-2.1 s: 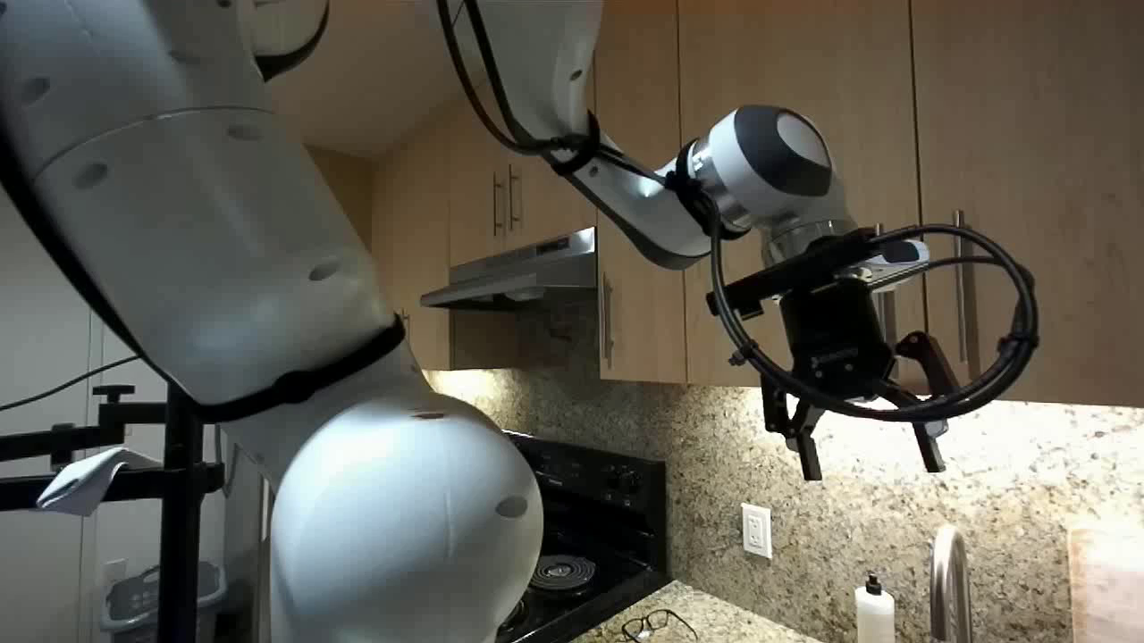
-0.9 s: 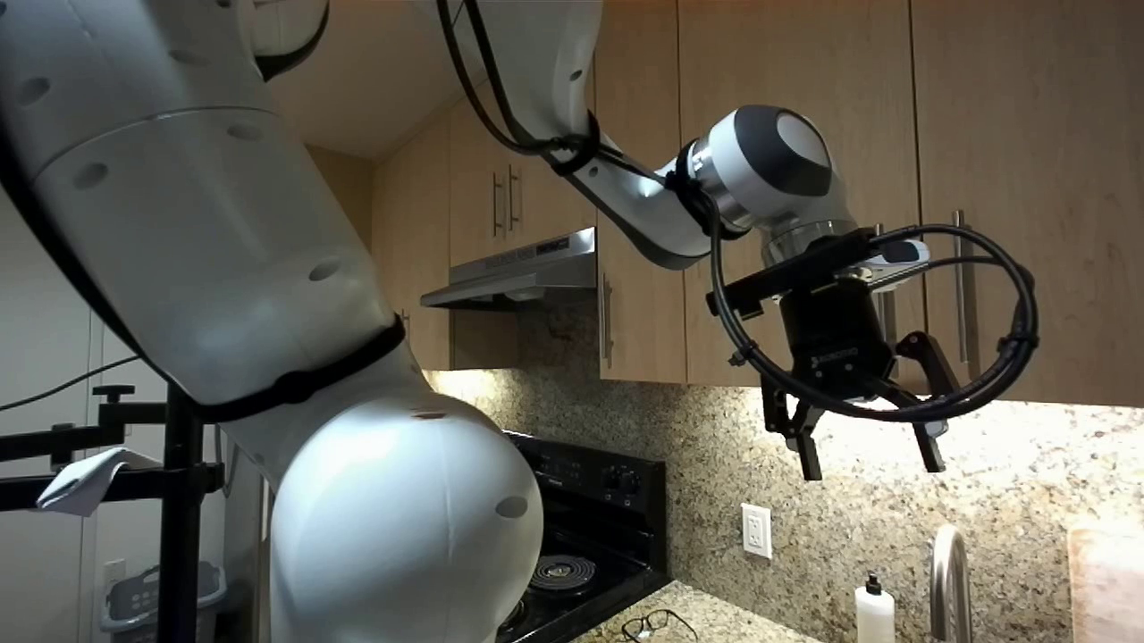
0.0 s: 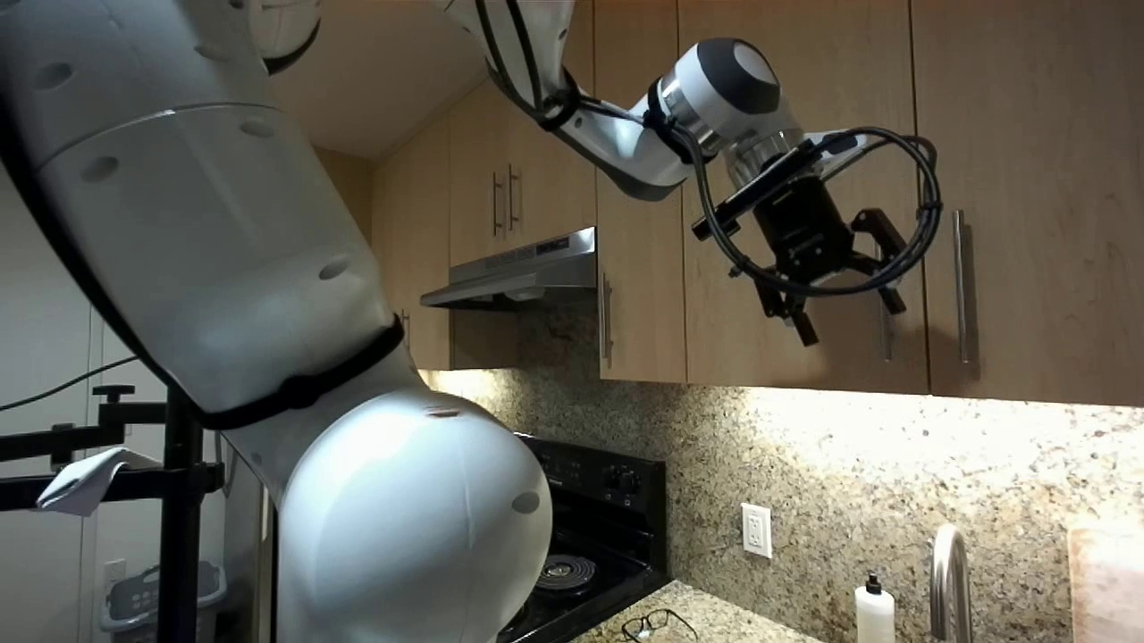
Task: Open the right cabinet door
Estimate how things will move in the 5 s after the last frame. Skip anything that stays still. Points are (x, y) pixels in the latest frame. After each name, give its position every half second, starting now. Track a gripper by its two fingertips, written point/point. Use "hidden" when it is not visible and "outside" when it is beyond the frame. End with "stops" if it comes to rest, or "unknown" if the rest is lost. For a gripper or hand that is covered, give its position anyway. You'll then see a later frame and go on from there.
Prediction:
gripper: (897, 311)/(818, 341) (908, 244)/(848, 273) (917, 254)/(860, 282) (942, 280)/(886, 302) (966, 296)/(909, 316) (991, 268)/(941, 295) (994, 260)/(950, 287) (1016, 243)/(974, 271) (1010, 259)/(970, 286) (1012, 266)/(974, 285) (1023, 270)/(974, 284)

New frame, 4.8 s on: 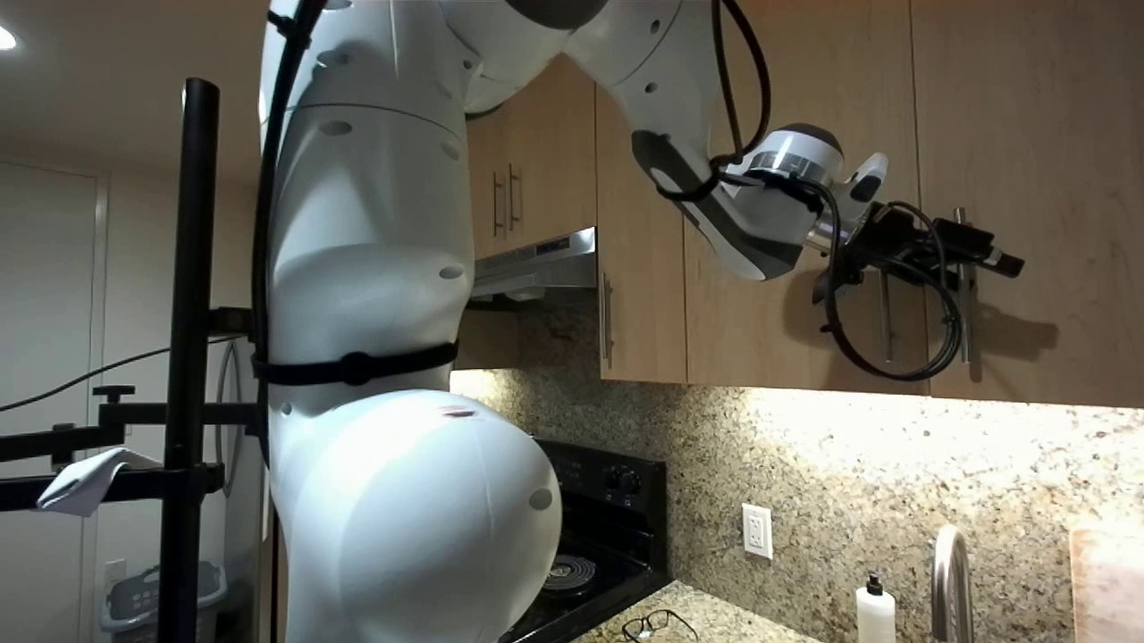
wooden cabinet door: (1031, 200) (1031, 201) (1032, 202) (1034, 203) (1038, 205) (1043, 208) (1050, 209) (1056, 210) (1067, 212) (1081, 214) (1095, 214)
gripper: (1017, 268)/(974, 285) (1032, 272)/(974, 284) (1045, 270)/(977, 282) (1062, 265)/(987, 279) (1089, 260)/(1002, 275) (1118, 258)/(1016, 271) outside/(1031, 268) outside/(1059, 263) outside/(1089, 258) outside/(1113, 254) outside

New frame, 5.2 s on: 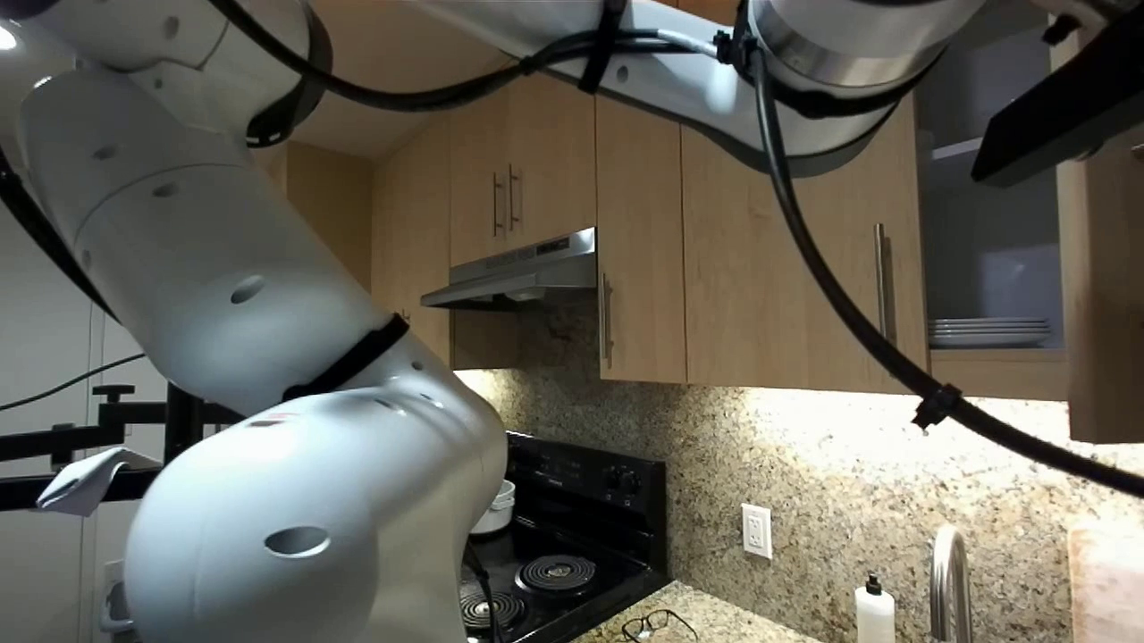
wooden cabinet door: (1101, 214) (1096, 214) (1096, 214) (1096, 214) (1096, 214) (1096, 214) (1099, 214) (1109, 209) (1132, 188) hidden hidden
gripper: outside outside (1087, 268)/(960, 307) (973, 266)/(876, 301) (988, 190)/(902, 240) (1081, 168)/(991, 224) (1109, 152)/(1020, 213) (1121, 152)/(1031, 214) outside/(1070, 208) outside/(1109, 204) outside

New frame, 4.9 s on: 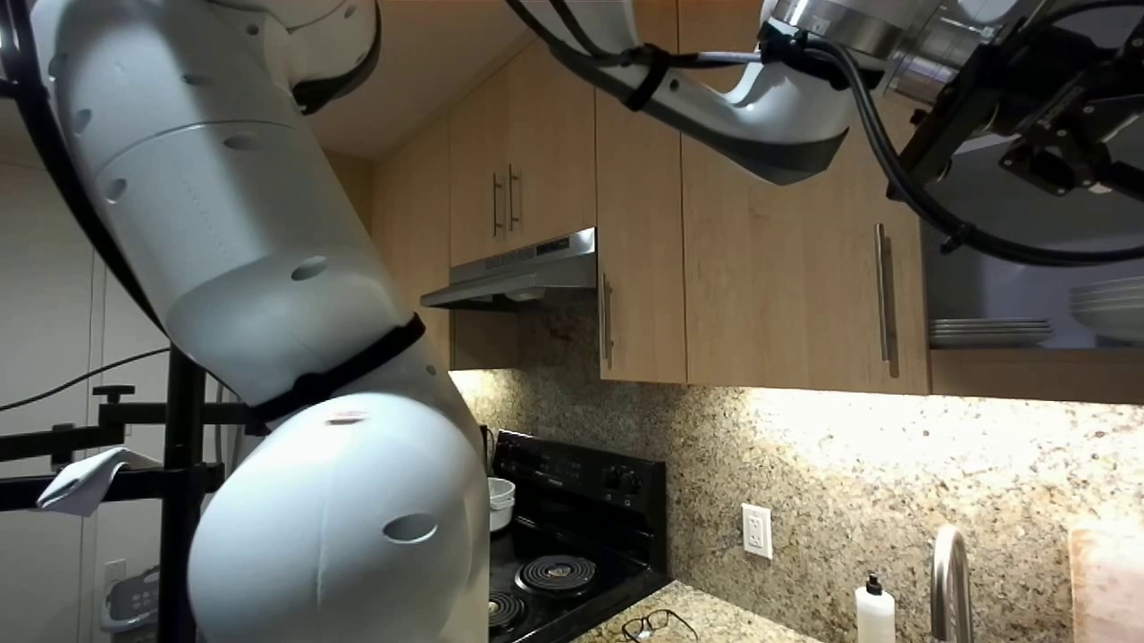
gripper: outside outside outside outside outside outside outside outside (1122, 278)/(1010, 317) (940, 344)/(858, 360) (860, 384)/(786, 389)

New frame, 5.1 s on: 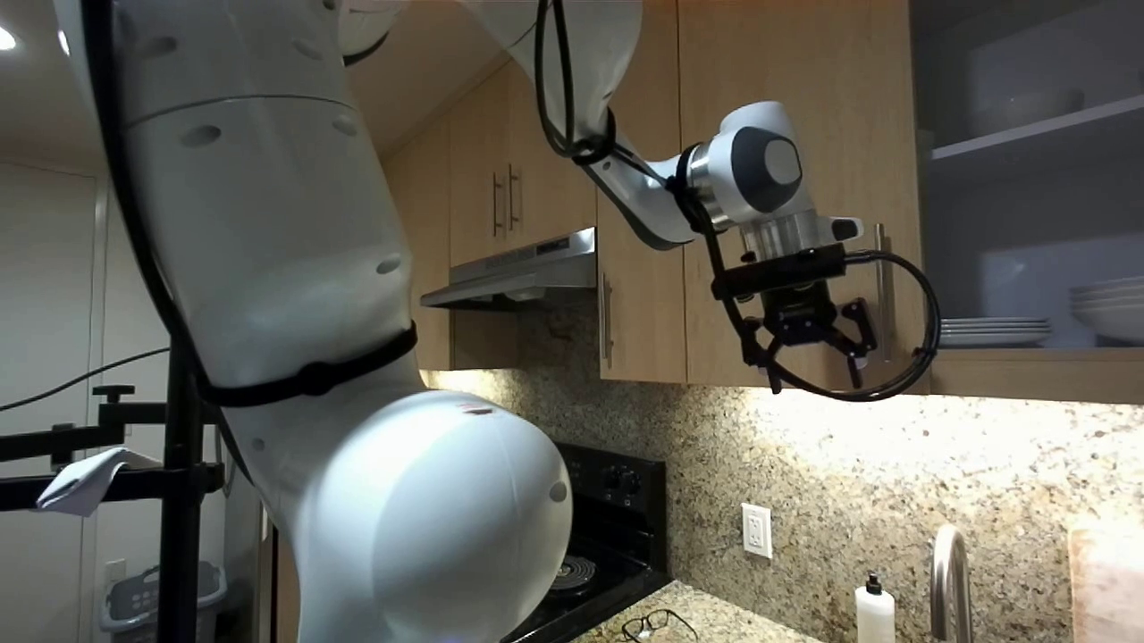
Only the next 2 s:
gripper: (856, 387)/(782, 392) (834, 402)/(762, 403) (832, 417)/(758, 414) (840, 410)/(762, 407) (852, 402)/(771, 400)

